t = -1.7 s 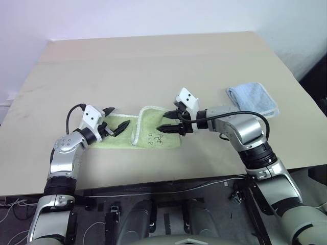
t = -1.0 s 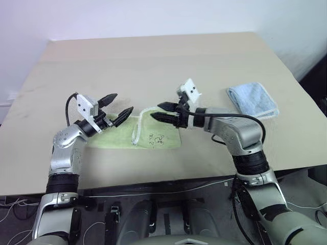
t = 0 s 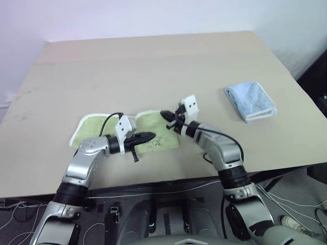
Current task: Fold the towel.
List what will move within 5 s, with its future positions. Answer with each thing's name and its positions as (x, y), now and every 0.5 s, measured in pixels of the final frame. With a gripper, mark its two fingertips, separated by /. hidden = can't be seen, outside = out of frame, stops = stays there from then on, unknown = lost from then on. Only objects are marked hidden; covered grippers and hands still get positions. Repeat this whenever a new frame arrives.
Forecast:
green towel: (128, 132) (127, 133) (127, 133) (127, 133) (127, 133) (127, 133) (127, 133) (136, 132) (145, 132) (149, 133) (152, 133)
left gripper: (154, 134)/(156, 135) (147, 132)/(149, 132) (113, 100)/(125, 111) (75, 123)/(82, 123) (74, 137)/(78, 133) (75, 142)/(80, 131) (78, 139)/(81, 133) (101, 117)/(103, 115) (135, 121)/(137, 119) (158, 125)/(160, 123) (173, 127)/(176, 126)
right gripper: (161, 111)/(160, 113) (161, 117)/(160, 118) (172, 94)/(163, 102) (158, 104)/(149, 121) (153, 107)/(145, 126) (157, 107)/(149, 127) (161, 106)/(152, 126) (167, 100)/(157, 119) (183, 95)/(170, 111) (195, 93)/(181, 108) (205, 91)/(189, 105)

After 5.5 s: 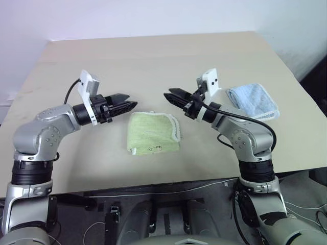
green towel: (152, 133) (152, 133) (149, 137) (150, 136) (152, 135) (156, 134) (162, 134) (163, 131) (135, 117) (46, 94) (28, 109)
left gripper: (130, 96)/(137, 103) (148, 118)/(150, 119) (141, 137)/(143, 138) (129, 120)/(134, 124) (124, 128)/(128, 126) (136, 134)/(141, 131) (150, 136)/(154, 133) (150, 134)/(153, 133) (123, 117)/(125, 116) (41, 95)/(42, 92) (27, 116)/(27, 113)
right gripper: (169, 89)/(163, 93) (159, 107)/(158, 109) (158, 124)/(155, 127) (166, 108)/(155, 119) (174, 114)/(164, 129) (180, 118)/(171, 133) (186, 113)/(175, 127) (190, 111)/(177, 124) (187, 110)/(174, 122) (185, 106)/(172, 118) (187, 106)/(175, 119)

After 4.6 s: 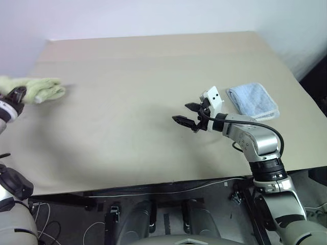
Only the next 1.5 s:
green towel: (28, 89) (28, 114) (29, 117) (29, 117)
left gripper: (25, 90)/(25, 87) (27, 123)/(28, 120) (28, 133)/(32, 118) (56, 120)/(75, 120)
right gripper: (184, 105)/(172, 117) (188, 106)/(175, 119) (186, 106)/(175, 119) (191, 105)/(182, 121)

